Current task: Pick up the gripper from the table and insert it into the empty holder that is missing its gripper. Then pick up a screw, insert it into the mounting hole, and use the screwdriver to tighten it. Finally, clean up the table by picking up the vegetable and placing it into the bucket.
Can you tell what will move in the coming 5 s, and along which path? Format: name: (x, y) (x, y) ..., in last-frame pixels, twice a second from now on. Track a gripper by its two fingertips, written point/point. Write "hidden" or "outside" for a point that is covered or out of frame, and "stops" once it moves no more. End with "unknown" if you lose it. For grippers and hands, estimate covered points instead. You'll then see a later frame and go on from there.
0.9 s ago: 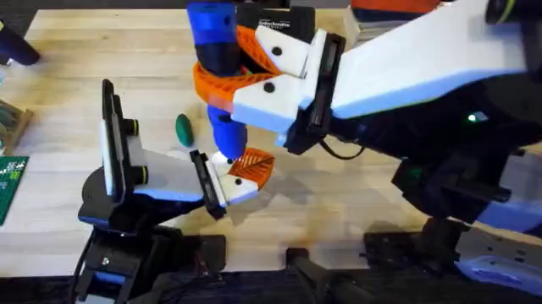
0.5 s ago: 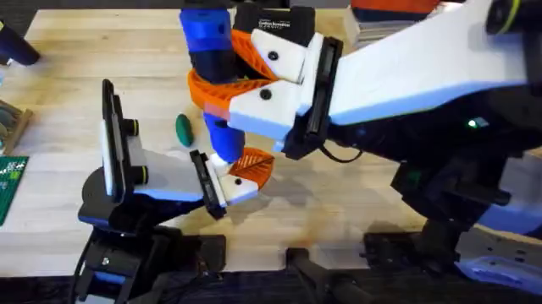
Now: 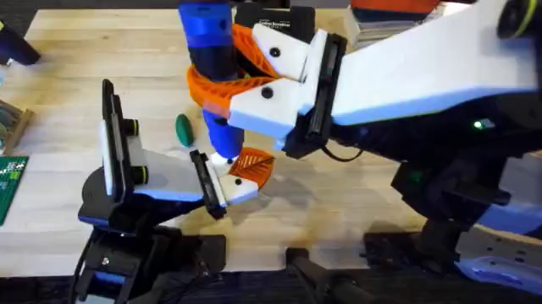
blue and black electric screwdriver: (215, 79) (210, 84) (235, 76) (260, 68) (275, 63) hidden hidden hidden hidden (359, 94) (359, 94)
left gripper: (274, 159)/(273, 156) (274, 159)/(273, 156) (275, 158)/(273, 156) (275, 158)/(273, 156) (275, 158)/(274, 155) (275, 158)/(274, 155) (275, 158)/(274, 155) (274, 156)/(263, 146) (271, 152)/(246, 131) (268, 148)/(229, 117) (204, 140)/(218, 117)
right gripper: (190, 68)/(207, 45) (185, 76)/(202, 51) (210, 70)/(225, 45) (235, 63)/(248, 38) (264, 66)/(274, 40) (298, 84)/(306, 57) (332, 103)/(337, 74) (342, 104)/(354, 72) (335, 95)/(361, 59) (329, 85)/(368, 46) (325, 87)/(365, 48)

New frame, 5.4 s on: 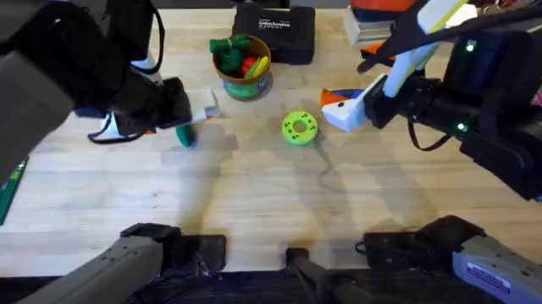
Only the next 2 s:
green toy cucumber: (185, 130) (185, 130) (186, 131) (223, 78) (237, 60)
left gripper: (152, 133)/(209, 118) (170, 139)/(203, 125) (181, 139)/(193, 133) (218, 82)/(231, 82) (223, 60)/(256, 59)

